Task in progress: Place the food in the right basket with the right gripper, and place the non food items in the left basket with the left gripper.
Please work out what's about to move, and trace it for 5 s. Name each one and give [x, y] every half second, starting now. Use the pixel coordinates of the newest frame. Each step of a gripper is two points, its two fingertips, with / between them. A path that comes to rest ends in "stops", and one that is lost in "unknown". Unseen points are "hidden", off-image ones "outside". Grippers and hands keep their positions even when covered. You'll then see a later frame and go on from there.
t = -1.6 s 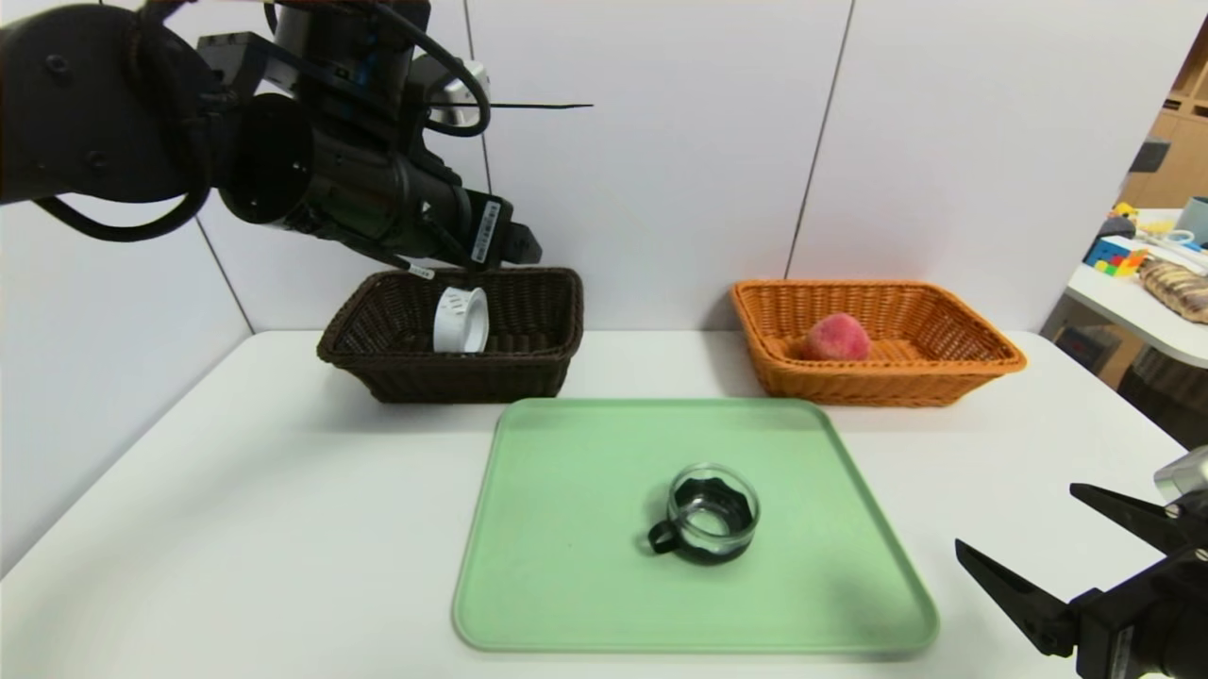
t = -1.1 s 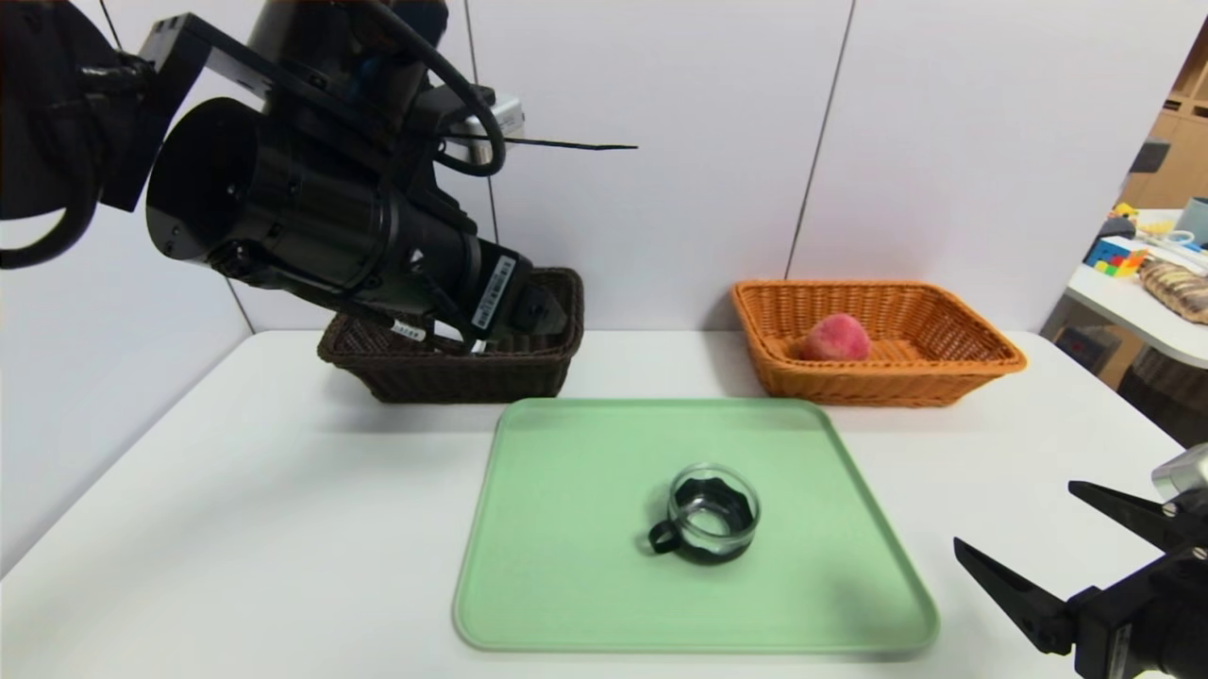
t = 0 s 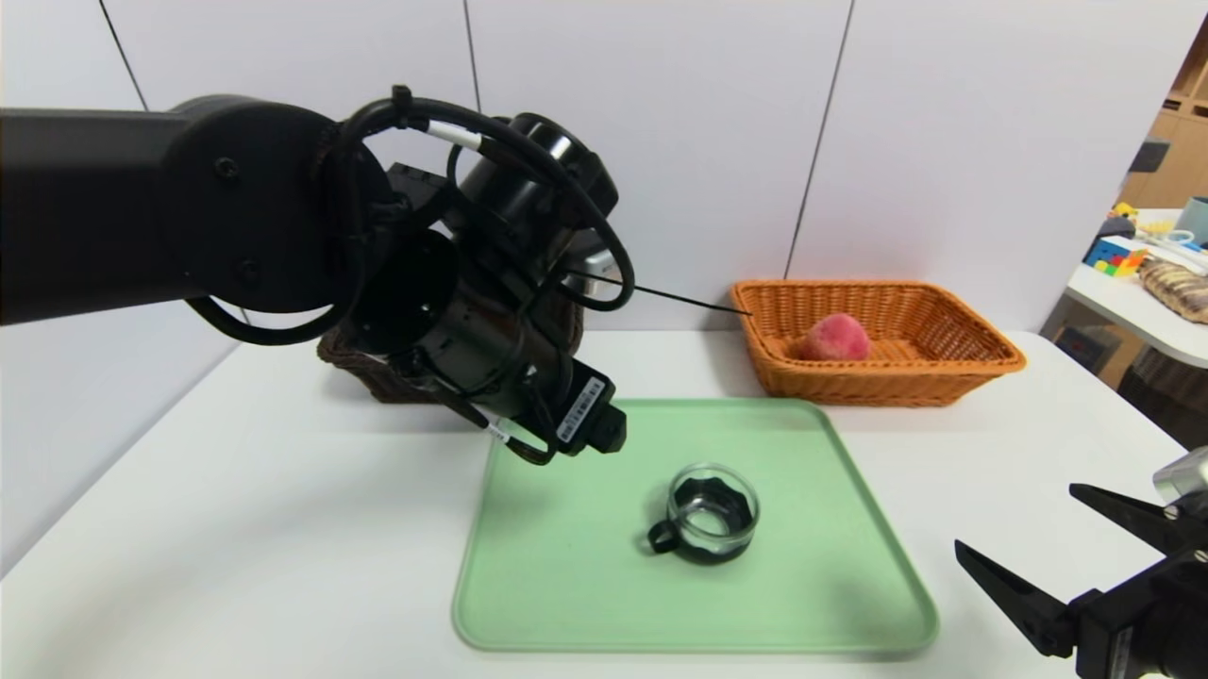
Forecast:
glass cup with black handle: [708, 515] [708, 515] [708, 515] [708, 515] [708, 515] [708, 515] [708, 515] [701, 517] [691, 509] [682, 492] [676, 433]
robot's left gripper: [523, 375]/[615, 432] [545, 388]/[634, 443] [583, 390]/[676, 444] [617, 421]/[713, 481] [623, 444]/[718, 504] [615, 450]/[704, 505] [604, 449]/[687, 497] [603, 456]/[684, 504] [628, 471]/[656, 488] [639, 472]/[645, 475] [647, 410]/[653, 412]

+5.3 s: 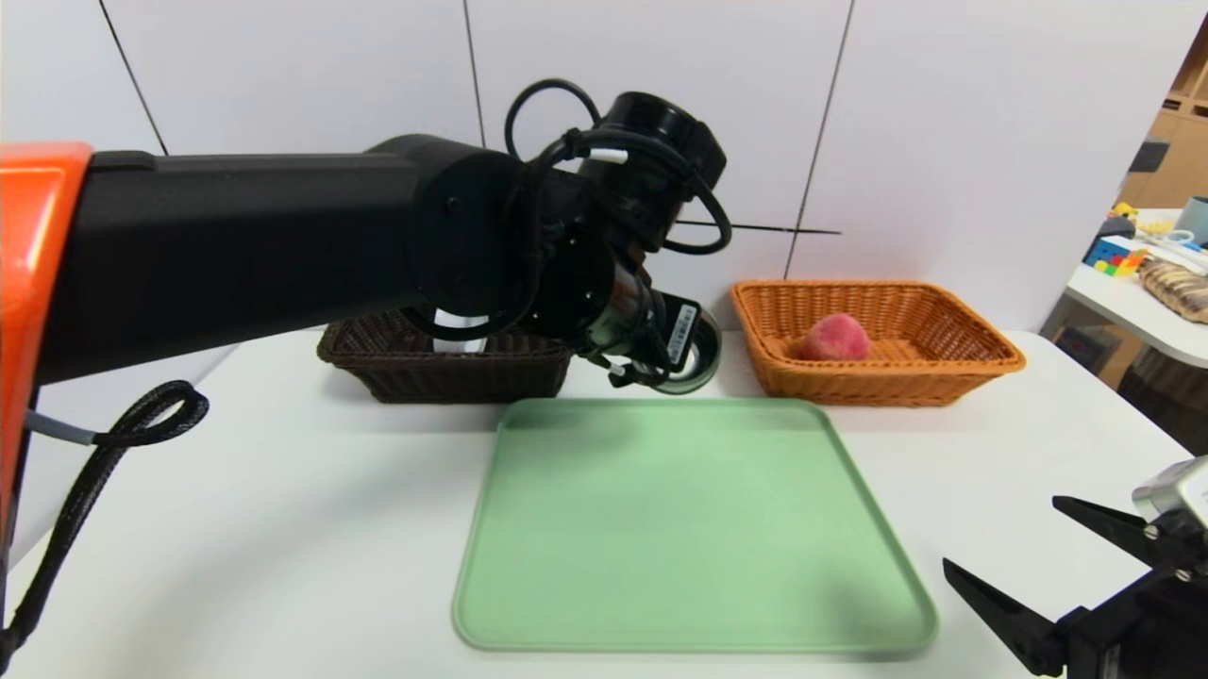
glass cup with black handle: [676, 353] [615, 275] [540, 228] [514, 253] [511, 280] [516, 298] [517, 312] [517, 324] [517, 334] stops
robot's left gripper: [635, 324]/[641, 326] [576, 254]/[582, 255] [503, 210]/[509, 212] [477, 238]/[481, 239] [486, 269]/[491, 270] [491, 284]/[496, 285] [494, 295]/[499, 297] [488, 294]/[506, 299] [471, 283]/[522, 295] [439, 270]/[508, 285] [374, 252]/[463, 268]

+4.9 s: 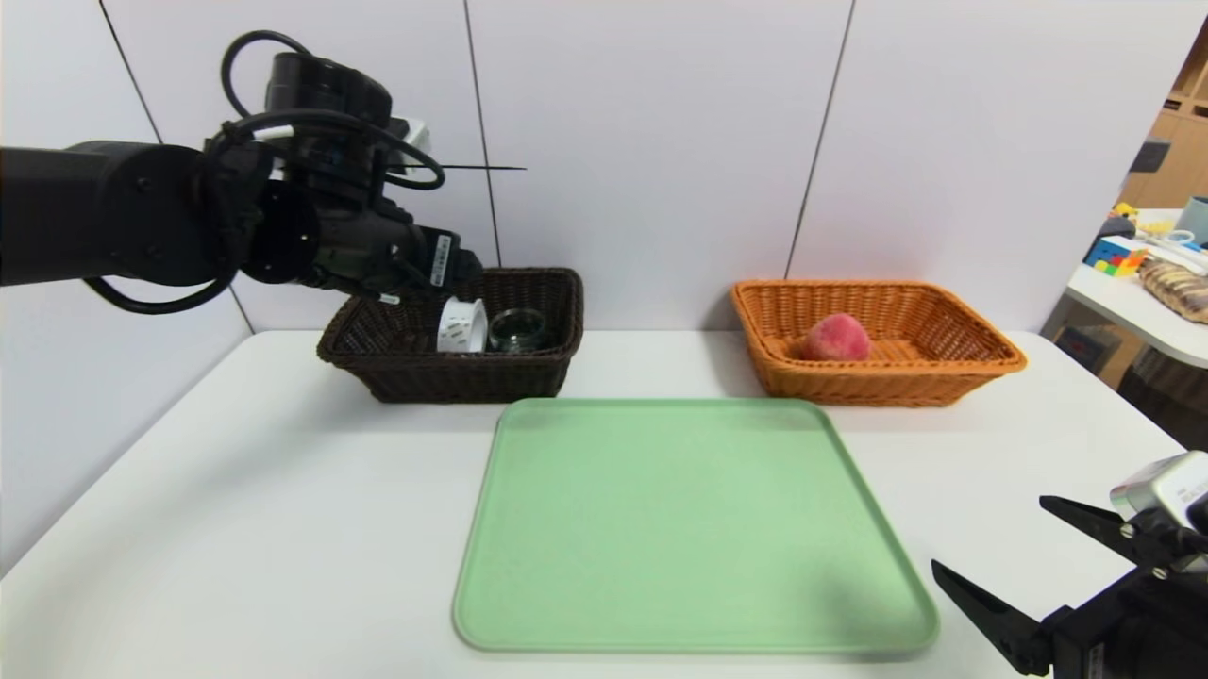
robot's left gripper: [387, 252]/[473, 268] [300, 276]/[405, 293] [190, 356]/[318, 370] [72, 432]/[222, 432] outside/[133, 503] outside/[89, 512] outside/[57, 541] outside/[13, 620] outside outside/[60, 674] outside
robot's right gripper: [937, 552]/[1040, 493] [937, 553]/[1040, 494] [950, 538]/[1060, 487] [992, 519]/[1116, 480] [1051, 507]/[1191, 484] [1132, 527]/outside [1206, 521]/outside outside outside outside outside

